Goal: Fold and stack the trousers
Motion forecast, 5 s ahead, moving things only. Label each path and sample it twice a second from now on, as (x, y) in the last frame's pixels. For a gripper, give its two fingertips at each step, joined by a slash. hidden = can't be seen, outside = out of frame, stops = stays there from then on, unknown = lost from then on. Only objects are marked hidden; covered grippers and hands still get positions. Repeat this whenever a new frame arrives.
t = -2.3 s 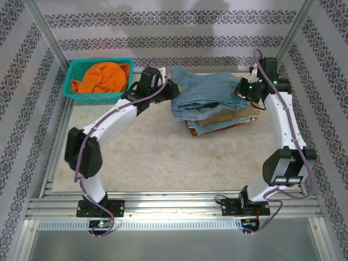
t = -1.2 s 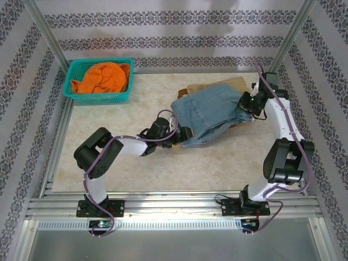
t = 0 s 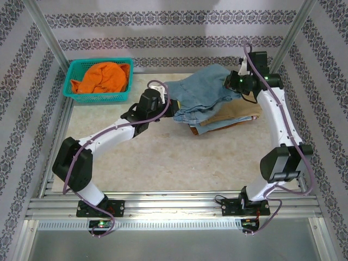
folded blue jeans: (202, 94) (195, 81) (200, 70) (221, 83) (220, 94) (219, 94) (219, 94) (218, 94) (218, 94) (218, 94) (229, 91)
folded tan trousers: (225, 101) (225, 101) (225, 101) (225, 101) (225, 101) (225, 101) (225, 101) (225, 101) (225, 101) (225, 101) (233, 98)
folded light blue jeans: (220, 108) (220, 108) (220, 108) (220, 108) (220, 108) (220, 108) (220, 108) (220, 108) (220, 108) (220, 108) (228, 105)
folded rust brown trousers: (217, 109) (217, 109) (217, 109) (217, 109) (217, 109) (217, 109) (217, 109) (217, 109) (217, 109) (217, 109) (226, 106)
robot's left gripper: (176, 104)/(177, 104) (169, 87)/(170, 87) (171, 66)/(172, 66) (201, 88)/(202, 88) (198, 107)/(198, 107) (195, 108)/(196, 108) (190, 105)/(192, 105) (176, 115)/(187, 113) (146, 120)/(159, 119) (126, 131)/(139, 128) (130, 132)/(144, 129)
robot's right gripper: (228, 83)/(229, 84) (218, 69)/(219, 69) (226, 54)/(227, 55) (251, 76)/(252, 77) (248, 91)/(253, 95) (253, 96)/(257, 99) (259, 93)/(265, 98) (261, 101)/(266, 106) (198, 101)/(212, 102) (183, 116)/(197, 110) (196, 112)/(208, 108)

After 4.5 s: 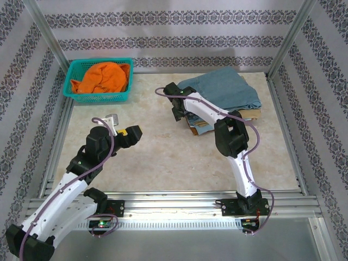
folded blue jeans: (218, 94) (229, 91) (240, 83) (241, 82) (241, 82) (240, 79) (238, 74) stops
folded tan trousers: (225, 101) (233, 97) (244, 90) (245, 89) (245, 89) (243, 87) (240, 84) stops
folded light blue jeans: (220, 108) (228, 104) (238, 96) (239, 95) (239, 94) (238, 91) (235, 88) stops
folded rust brown trousers: (217, 109) (226, 105) (237, 98) (238, 96) (238, 96) (237, 93) (236, 90) stops
robot's left gripper: (126, 131)/(140, 128) (130, 132)/(144, 128) (134, 126)/(148, 123) (136, 124)/(150, 121) (131, 124)/(145, 122) (126, 127)/(141, 125) (127, 126)/(142, 124) (103, 114)/(124, 109) (98, 130)/(119, 129) (100, 124)/(119, 123) (98, 122)/(117, 120)
robot's right gripper: (183, 116)/(198, 110) (197, 111)/(209, 107) (208, 98)/(220, 98) (208, 91)/(222, 94) (213, 113)/(225, 122) (206, 107)/(215, 116) (202, 100)/(212, 108) (192, 102)/(211, 101) (227, 125)/(247, 125) (230, 126)/(249, 128) (230, 121)/(248, 123)

